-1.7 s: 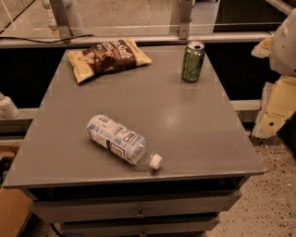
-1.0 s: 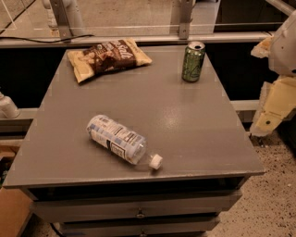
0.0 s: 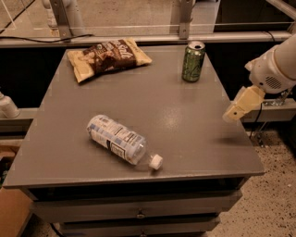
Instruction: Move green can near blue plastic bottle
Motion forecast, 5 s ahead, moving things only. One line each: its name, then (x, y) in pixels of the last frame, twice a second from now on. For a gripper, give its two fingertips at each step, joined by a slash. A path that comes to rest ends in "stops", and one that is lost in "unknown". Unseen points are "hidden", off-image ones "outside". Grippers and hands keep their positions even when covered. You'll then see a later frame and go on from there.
green soda can: (193, 62) (193, 62) (193, 62) (193, 62) (193, 62) (193, 62) (193, 62) (193, 62) (193, 62) (194, 61) (198, 56)
robot gripper: (226, 118)/(246, 66) (219, 99)/(247, 59) (213, 89)/(243, 58) (206, 84)/(236, 60) (204, 80)/(234, 60) (197, 76)/(225, 58) (189, 73)/(215, 57) (183, 70)/(204, 55) (181, 65)/(191, 54) (184, 62)/(190, 53) (188, 57)/(194, 48)

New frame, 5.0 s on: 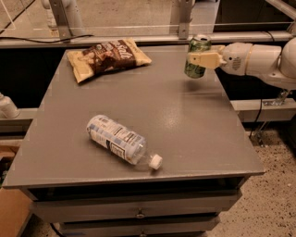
green soda can: (198, 56) (198, 55) (198, 53) (192, 70) (186, 87) (174, 110) (161, 128) (155, 138) (154, 139) stops
clear plastic bottle with blue label: (122, 141) (122, 141) (122, 141) (122, 141) (122, 141) (122, 141) (122, 142) (117, 146) stops
robot gripper: (188, 57)/(194, 48) (188, 55)/(194, 46) (187, 53)/(194, 44) (182, 72)/(188, 60) (177, 91)/(182, 75) (166, 118)/(170, 97) (154, 137)/(160, 112) (149, 149)/(153, 121) (148, 153)/(152, 122) (148, 156)/(151, 122) (162, 169)/(150, 116)

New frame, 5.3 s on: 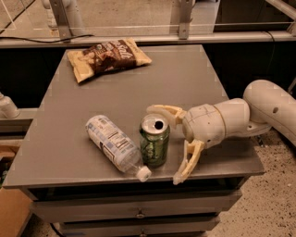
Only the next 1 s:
robot gripper: (176, 181)/(148, 110) (191, 162)/(170, 92) (212, 135)/(198, 68)

